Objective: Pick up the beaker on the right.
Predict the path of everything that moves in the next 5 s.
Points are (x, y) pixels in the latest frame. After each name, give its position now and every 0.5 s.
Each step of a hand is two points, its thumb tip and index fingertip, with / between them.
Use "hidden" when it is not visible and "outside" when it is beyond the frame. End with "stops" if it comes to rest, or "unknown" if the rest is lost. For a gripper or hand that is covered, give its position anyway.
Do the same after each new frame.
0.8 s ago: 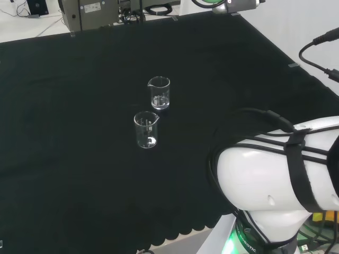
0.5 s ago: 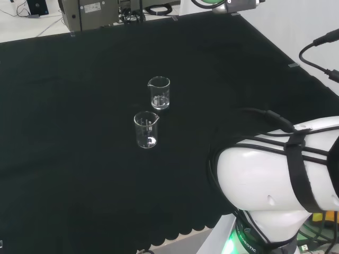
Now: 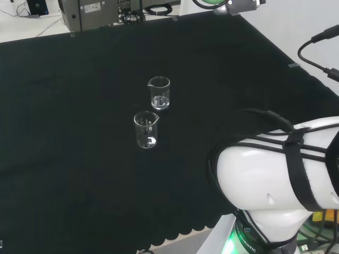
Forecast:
robot hand: outside outside (181, 14)/(189, 4) (177, 43)/(185, 21) (180, 54)/(185, 30) (171, 62)/(176, 38) (166, 70)/(169, 45) (165, 78)/(166, 52) (165, 86)/(162, 60) (162, 92)/(159, 64) (159, 95)/(156, 68)

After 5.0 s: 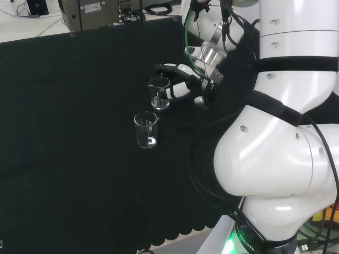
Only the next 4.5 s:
clear glass beaker: (159, 93) (159, 93) (159, 93) (159, 93) (159, 93) (159, 94) (158, 94) (161, 89) (169, 79) (174, 74)
robot hand: (159, 95)/(156, 68) (159, 96)/(155, 69) (158, 97)/(154, 71) (157, 97)/(153, 73) (155, 98)/(151, 79) (153, 99)/(150, 83) (152, 99)/(150, 83) (155, 95)/(153, 79) (163, 88)/(160, 70) (168, 84)/(164, 65)

